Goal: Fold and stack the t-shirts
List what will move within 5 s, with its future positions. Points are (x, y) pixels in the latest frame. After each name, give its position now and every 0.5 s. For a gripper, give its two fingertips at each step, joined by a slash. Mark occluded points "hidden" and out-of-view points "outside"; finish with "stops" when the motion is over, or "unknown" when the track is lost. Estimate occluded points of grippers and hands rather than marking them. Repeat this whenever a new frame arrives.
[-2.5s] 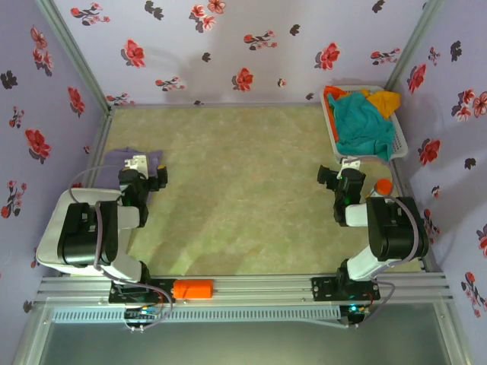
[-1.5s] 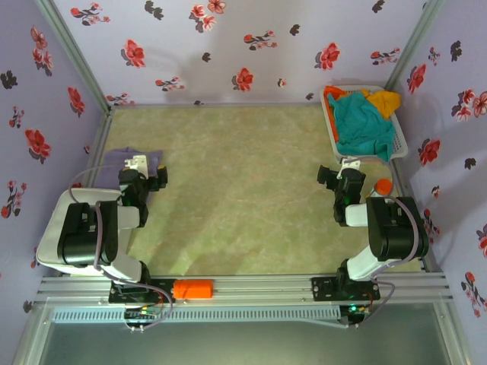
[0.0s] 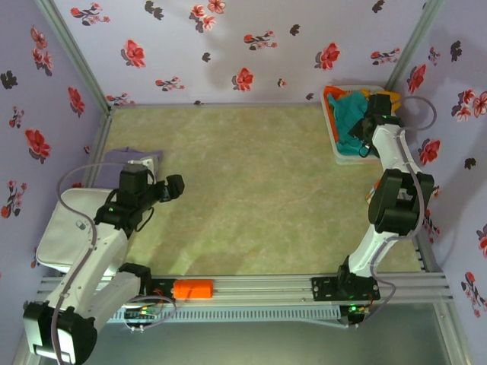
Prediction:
teal t-shirt: (361, 128) (361, 128) (361, 127) (359, 125) (338, 134) (293, 160) (267, 177) stops
robot's left gripper: (157, 184)/(179, 180) (159, 194)/(181, 188) (162, 194)/(183, 188) (166, 194)/(186, 188) (168, 192)/(188, 186) (172, 188)/(192, 181) (170, 187)/(190, 180) (197, 207)/(215, 202) (227, 207)/(239, 205) (225, 207)/(226, 207) (210, 204)/(217, 203)
robot's right gripper: (358, 135)/(377, 150) (364, 145)/(364, 145) (373, 135)/(373, 135) (360, 117)/(360, 117) (346, 97)/(346, 97) (274, 88)/(275, 88) (220, 144)/(248, 133) (252, 164)/(278, 160) (278, 166)/(303, 169) (288, 167)/(312, 172) (294, 169)/(318, 175)

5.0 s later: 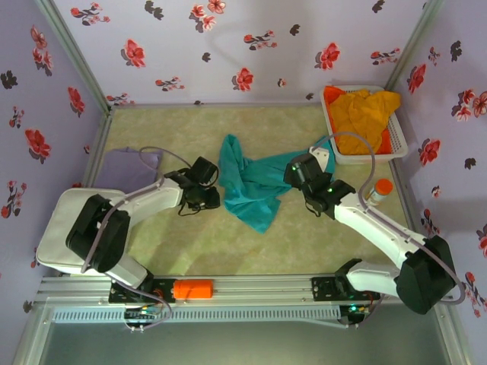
teal t-shirt: (268, 177) (262, 180) (254, 185) (246, 189) (239, 195) (237, 195) (234, 193) (241, 189) (250, 178) stops
robot's left gripper: (211, 204)/(216, 203) (229, 214)/(241, 214) (226, 212)/(226, 212) (194, 221)/(194, 221) (182, 223)/(197, 224) (180, 208)/(201, 208) (175, 201)/(195, 197) (176, 218)/(194, 214) (175, 222)/(192, 217) (182, 181)/(201, 179) (206, 157)/(225, 158)
robot's right gripper: (294, 169)/(318, 175) (294, 170)/(317, 176) (299, 167)/(322, 175) (301, 178)/(322, 184) (296, 209)/(313, 214) (289, 214)/(301, 217) (296, 199)/(296, 199) (301, 154)/(301, 154) (303, 111)/(308, 115) (291, 135)/(313, 145) (289, 175)/(311, 182)

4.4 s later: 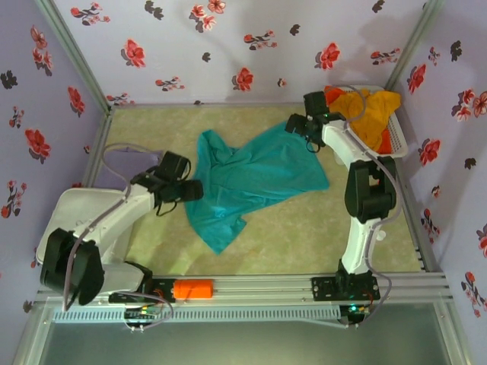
teal t-shirt: (251, 176) (251, 176) (251, 176) (247, 174) (243, 172) (239, 170) (239, 170) (239, 170) (240, 170) (241, 171) (236, 173)
robot's left gripper: (179, 194)/(197, 191) (199, 159)/(219, 159) (220, 160)/(238, 160) (227, 157)/(234, 157) (211, 137)/(211, 137) (180, 106)/(187, 102) (188, 152)/(201, 145) (179, 208)/(194, 202) (183, 211)/(189, 209) (176, 205)/(176, 205) (159, 208)/(167, 206)
robot's right gripper: (292, 128)/(314, 137) (288, 169)/(311, 177) (289, 178)/(310, 185) (290, 179)/(311, 187) (293, 181)/(314, 189) (299, 184)/(321, 192) (309, 192)/(330, 203) (313, 185)/(331, 196) (319, 190)/(322, 192) (324, 182)/(324, 182) (319, 170)/(336, 181)

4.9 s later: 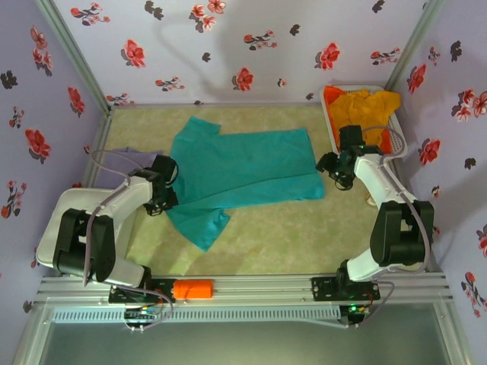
teal t-shirt: (236, 173) (236, 173) (236, 173) (238, 174) (243, 178) (241, 181) (239, 185) (238, 186) (238, 179) stops
robot's left gripper: (163, 207)/(164, 206) (170, 209)/(182, 206) (198, 233)/(211, 233) (208, 237)/(219, 238) (197, 252)/(206, 253) (186, 235)/(203, 235) (183, 178)/(198, 175) (197, 167)/(211, 164) (201, 154)/(213, 151) (198, 153)/(212, 149) (177, 181)/(192, 176)
robot's right gripper: (322, 170)/(336, 179) (297, 160)/(317, 169) (276, 155)/(297, 162) (274, 150)/(294, 156) (292, 132)/(309, 142) (291, 137)/(310, 145) (288, 152)/(312, 160) (294, 189)/(316, 198) (297, 191)/(321, 201) (304, 199)/(325, 210) (301, 203)/(320, 214)

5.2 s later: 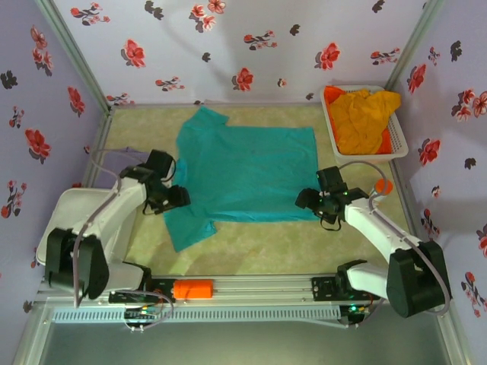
teal t-shirt: (237, 176) (237, 176) (237, 176) (237, 176) (237, 177) (237, 177) (238, 176) (243, 163) (238, 156) (234, 149) (234, 193)
robot's left gripper: (170, 208)/(186, 203) (174, 245)/(188, 239) (175, 252)/(188, 246) (175, 253)/(186, 247) (175, 251)/(179, 249) (170, 243)/(185, 237) (172, 250)/(183, 246) (185, 193)/(185, 193) (167, 97)/(167, 97) (131, 112)/(131, 112) (125, 116)/(125, 116)
robot's right gripper: (302, 202)/(320, 213) (303, 205)/(321, 215) (308, 209)/(324, 217) (311, 217)/(321, 223) (316, 217)/(316, 217) (314, 208)/(314, 208) (315, 207)/(315, 207) (314, 185)/(314, 185) (330, 117)/(330, 117) (357, 114)/(357, 114) (372, 125)/(372, 125)

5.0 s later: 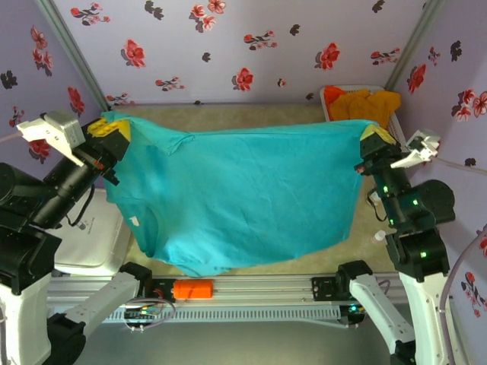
teal t-shirt: (234, 193) (250, 205) (243, 179) (243, 184) (244, 188) (243, 191) (243, 192) (243, 192) (243, 192) (244, 190) (245, 187)
robot's left gripper: (125, 116)/(125, 116) (173, 125)/(173, 125) (185, 113)/(185, 113) (190, 133)/(190, 133) (187, 153)/(187, 152) (184, 165)/(184, 165) (179, 185)/(187, 177) (182, 166)/(190, 159) (186, 161)/(191, 156) (185, 151)/(190, 147) (178, 137)/(187, 131)
robot's right gripper: (371, 125)/(371, 125) (338, 145)/(338, 145) (322, 132)/(322, 132) (317, 143)/(317, 143) (317, 144)/(317, 144) (318, 154)/(318, 154) (311, 153)/(321, 159) (294, 144)/(308, 151) (290, 155)/(304, 161) (297, 153)/(311, 160) (289, 138)/(313, 146)

